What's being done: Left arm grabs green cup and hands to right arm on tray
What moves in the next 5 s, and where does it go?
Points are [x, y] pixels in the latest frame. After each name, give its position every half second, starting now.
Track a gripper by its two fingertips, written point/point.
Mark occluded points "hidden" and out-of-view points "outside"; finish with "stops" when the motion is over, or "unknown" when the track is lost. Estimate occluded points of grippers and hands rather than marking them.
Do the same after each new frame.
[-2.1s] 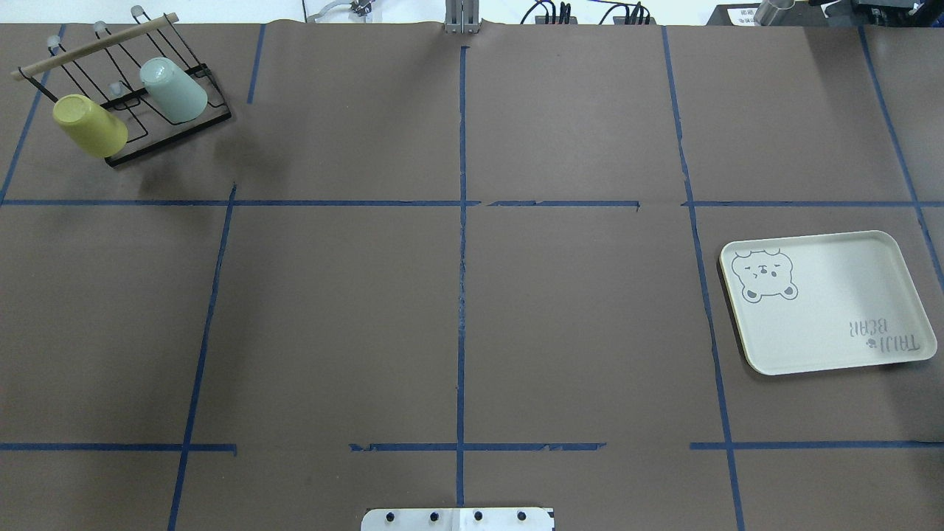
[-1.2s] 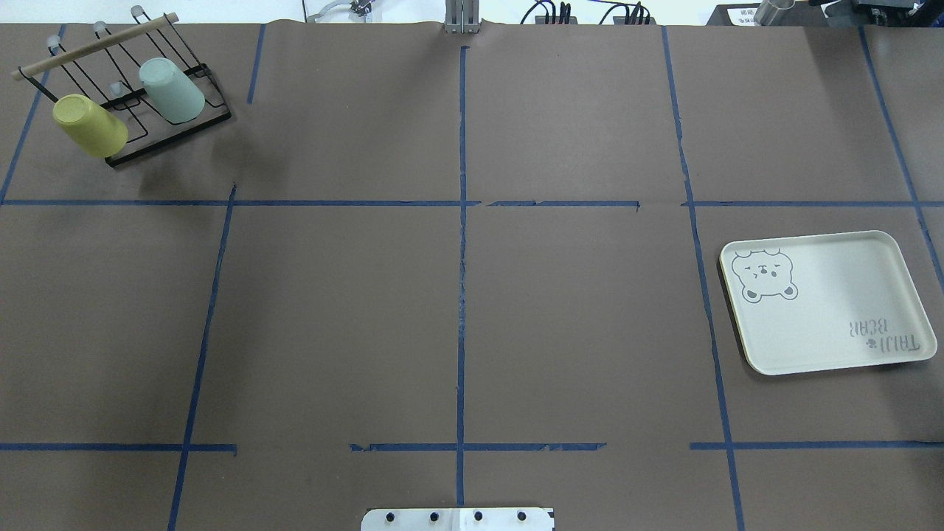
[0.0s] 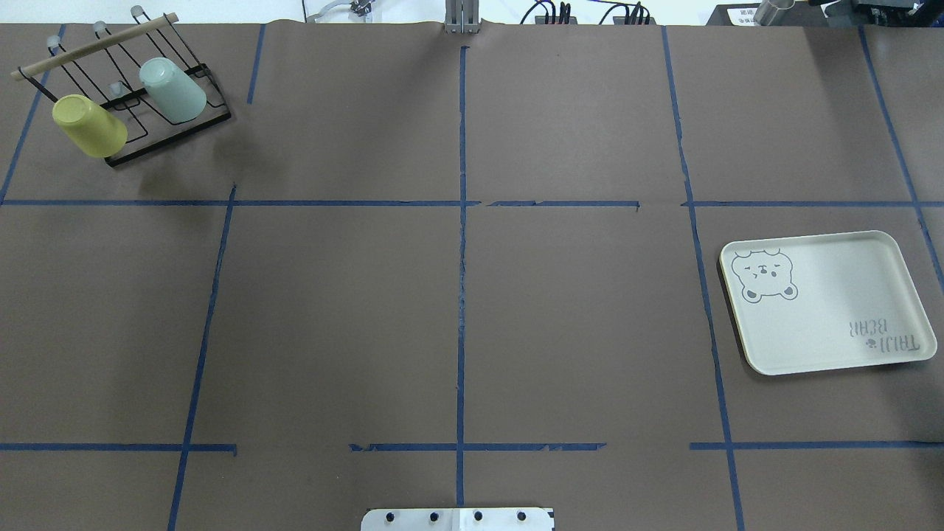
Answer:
pale green cup: [173, 90] [173, 90] [173, 90] [173, 90] [173, 90] [171, 90] [169, 90] [160, 70] [122, 20] [140, 30] [336, 174]
robot's left gripper: outside/[34, 111] [80, 93]/[142, 75] [123, 95]/[179, 78] [136, 79]/[192, 64] [140, 81]/[194, 67] [145, 90]/[199, 78] [153, 93]/[192, 83] [129, 50]/[168, 38] [97, 19]/[141, 2] [187, 89]/[228, 62] [316, 180]/[351, 152]
robot's right gripper: outside outside outside outside outside outside outside outside outside [868, 256]/[902, 238] [723, 252]/[757, 238]

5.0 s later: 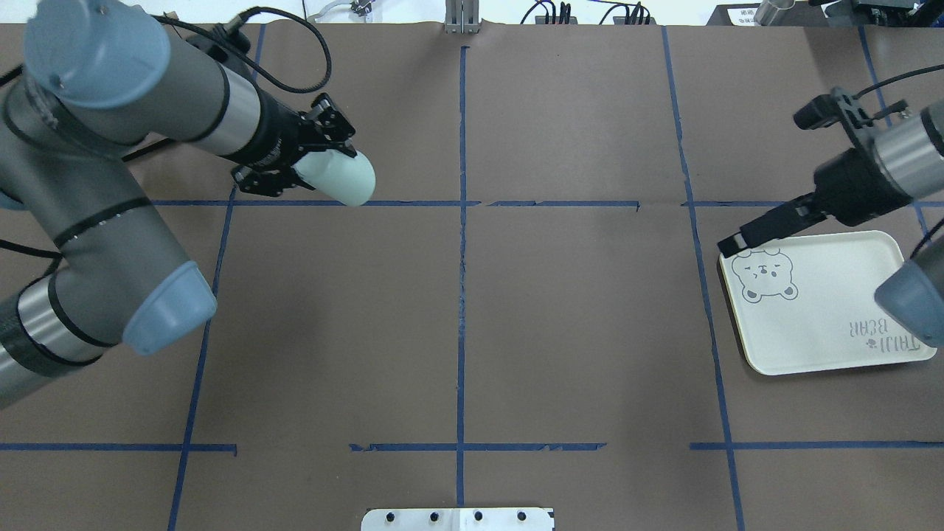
pale green cup: [335, 174] [394, 185] [409, 198] [416, 210] [413, 233] [412, 258] [419, 276] [425, 287] [428, 290] [426, 286] [418, 280]
robot's left gripper: [312, 179]/[348, 151] [394, 203]/[420, 164] [414, 209]/[431, 162] [422, 236]/[431, 183] [410, 268]/[411, 208] [418, 291]/[418, 229] [425, 305]/[424, 243] [433, 318]/[430, 254] [436, 315]/[433, 251] [435, 313]/[431, 248] [422, 320]/[413, 225]
robot's right gripper: [727, 252]/[761, 238] [621, 249]/[660, 252] [568, 254]/[596, 271] [494, 226]/[512, 265] [477, 212]/[494, 257] [464, 208]/[481, 254] [446, 219]/[464, 264] [436, 233]/[452, 271] [426, 247]/[437, 269] [427, 257]/[430, 263] [423, 263]/[424, 265]

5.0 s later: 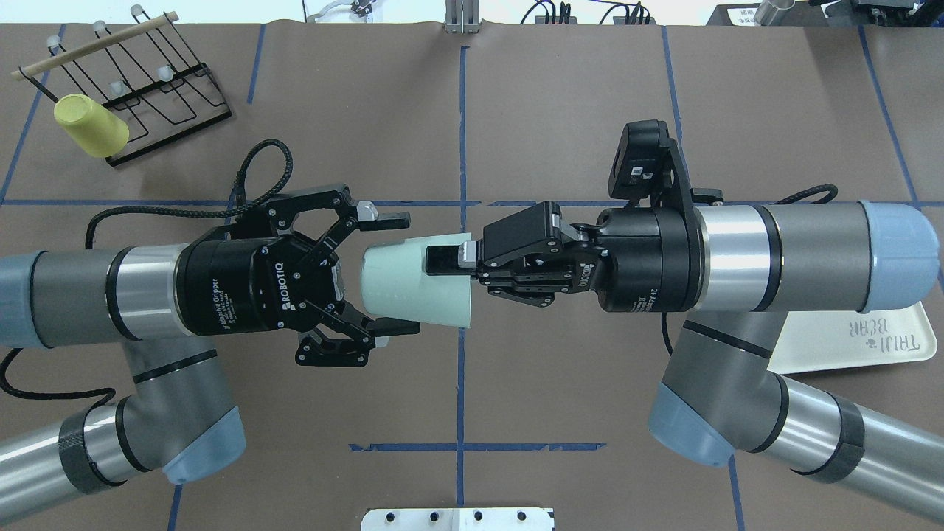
pale green cup: [417, 280] [422, 276] [470, 265] [565, 237] [665, 205] [758, 190] [832, 212] [869, 241] [865, 260] [856, 273] [846, 279]
robot's left gripper: [422, 320]/[413, 225] [414, 317]/[404, 223] [406, 318]/[397, 226] [401, 302]/[389, 213] [381, 247]/[370, 172] [355, 222]/[364, 162] [305, 202]/[336, 162] [266, 187]/[307, 159] [231, 176]/[277, 154] [216, 180]/[263, 159] [215, 182]/[262, 161]
robot's right gripper: [424, 263]/[424, 265] [427, 260]/[427, 262] [472, 247]/[473, 249] [583, 221]/[583, 222] [717, 174]/[717, 176] [819, 175]/[820, 176] [852, 213]/[854, 213] [857, 254]/[859, 253] [842, 278]/[843, 277] [833, 284]/[835, 284] [828, 286]/[833, 285]

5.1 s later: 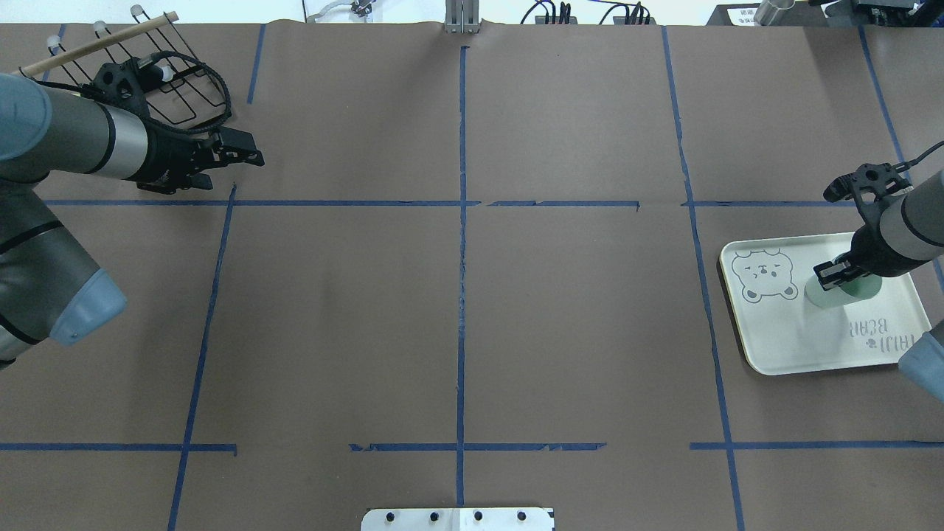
robot's left gripper: [215, 183]/[262, 161] [216, 183]/[263, 162] [160, 190]/[211, 177] outside/[60, 217] outside outside outside outside outside outside outside
robot's right gripper: [825, 286]/[832, 284] [817, 284]/[840, 277] [847, 247]/[907, 231] outside outside outside outside outside stops

